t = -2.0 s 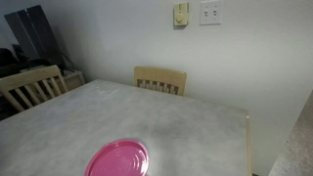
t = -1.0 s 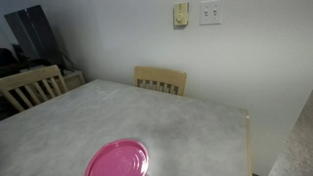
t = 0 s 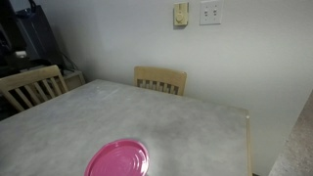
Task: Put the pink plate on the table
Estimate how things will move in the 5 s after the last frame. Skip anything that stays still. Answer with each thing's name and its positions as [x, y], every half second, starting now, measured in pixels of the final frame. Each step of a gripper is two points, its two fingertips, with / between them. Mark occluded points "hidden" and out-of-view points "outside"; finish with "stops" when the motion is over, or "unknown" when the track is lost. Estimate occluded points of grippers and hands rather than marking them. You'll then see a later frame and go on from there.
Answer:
gripper: [28, 66]/[17, 68] [52, 93]/[38, 90] [57, 97]/[42, 94] [73, 114]/[54, 113] [101, 137]/[73, 135] [103, 149]/[78, 144] [105, 151]/[84, 142] [97, 150]/[88, 135] [100, 152]/[91, 136] [103, 154]/[89, 141] [104, 155]/[93, 147]

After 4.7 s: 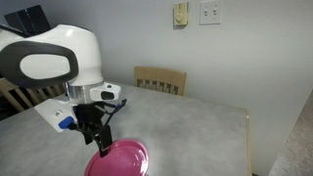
pink plate: [116, 165] [116, 165] [116, 165] [120, 160] [116, 144] [108, 125] [102, 109] [98, 115] [94, 121] [91, 126] [92, 127]
gripper: [104, 154]/[90, 144] [103, 154]/[95, 149] [101, 152]/[99, 150] [103, 150]/[101, 149] [105, 136]/[103, 135] [97, 116]/[95, 116] [84, 104]/[81, 104] [75, 106]/[73, 106] [79, 112]/[78, 112] [83, 117]/[82, 116] [84, 115]/[82, 114]

